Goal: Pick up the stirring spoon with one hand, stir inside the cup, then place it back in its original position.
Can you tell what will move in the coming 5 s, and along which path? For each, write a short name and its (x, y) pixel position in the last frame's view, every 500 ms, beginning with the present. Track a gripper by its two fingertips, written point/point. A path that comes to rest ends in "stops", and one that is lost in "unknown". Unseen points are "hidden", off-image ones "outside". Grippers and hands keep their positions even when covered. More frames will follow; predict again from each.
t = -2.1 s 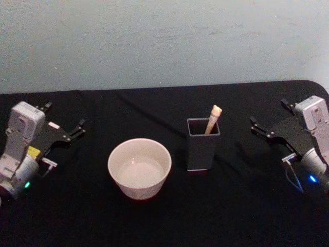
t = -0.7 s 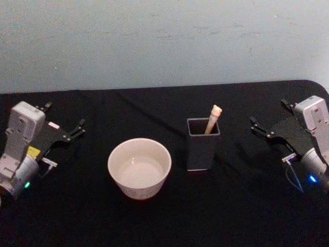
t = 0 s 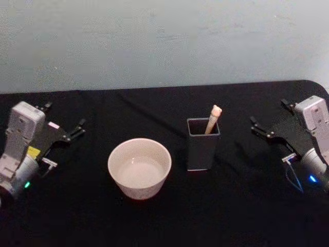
metal spoon with beige handle: (207, 134) (207, 134) (207, 134) (207, 134) (207, 134) (207, 134) (207, 134) (206, 132) (205, 131) (205, 125) (206, 103)
robot's right gripper: (254, 119)/(284, 103) (254, 119)/(284, 102) (243, 120)/(270, 103) (221, 126)/(244, 111) (207, 118)/(230, 105) (203, 117)/(226, 104) (205, 115)/(224, 105) (212, 112)/(219, 108) (211, 112)/(216, 109) (207, 105)/(213, 101) (219, 73)/(225, 69)

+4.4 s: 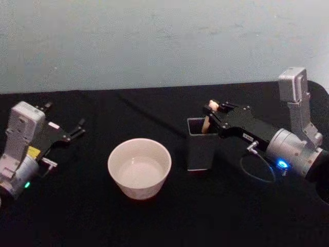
metal spoon with beige handle: (205, 129) (206, 107) (207, 85) (176, 102) (151, 129) (145, 145) (144, 148) (148, 147) (156, 149) (145, 155) (141, 154)
robot's right gripper: (207, 108)/(212, 104) (218, 78)/(223, 73) (215, 61)/(221, 56) (176, 78)/(181, 72) (151, 109)/(156, 102) (143, 127)/(147, 120) (141, 132)/(145, 125) (145, 128)/(149, 122) (156, 134)/(160, 128) (141, 151)/(145, 144) (137, 132)/(142, 125)

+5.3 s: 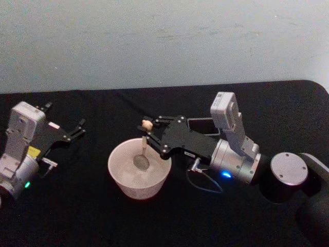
metal spoon with beige handle: (144, 146) (155, 146) (146, 158) (143, 154) (145, 142) (152, 141) (144, 145) (137, 150) (144, 146) (150, 146) (148, 161)
robot's right gripper: (141, 128)/(145, 121) (153, 128)/(157, 122) (145, 147)/(149, 139) (136, 133)/(140, 126) (141, 123)/(146, 117) (153, 125)/(157, 118) (140, 145)/(144, 138) (134, 131)/(139, 125) (143, 122)/(147, 116) (150, 125)/(154, 118) (145, 148)/(149, 141)

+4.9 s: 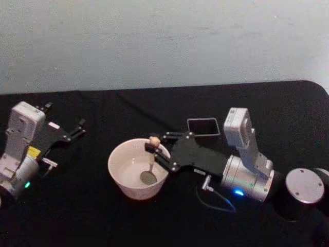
metal spoon with beige handle: (151, 162) (138, 156) (136, 149) (143, 139) (152, 126) (172, 102) (193, 84) (208, 92) (210, 104) (205, 121) (201, 131)
robot's right gripper: (148, 144)/(152, 137) (131, 142)/(136, 135) (134, 127)/(139, 121) (140, 123)/(145, 117) (148, 105)/(153, 99) (168, 75)/(173, 69) (199, 61)/(205, 55) (215, 71)/(220, 65) (214, 83)/(220, 77) (204, 103)/(209, 97) (199, 115)/(204, 109)

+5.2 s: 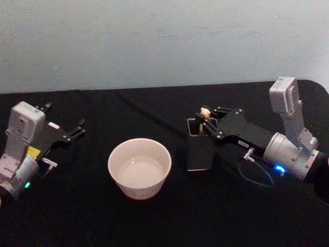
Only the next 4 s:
robot's right gripper: (200, 115)/(204, 110) (201, 115)/(206, 110) (197, 118)/(208, 107) (192, 123)/(213, 102) (193, 120)/(214, 98) (223, 76)/(253, 61) (225, 113)/(253, 100) (224, 119)/(252, 106) (224, 118)/(252, 105)

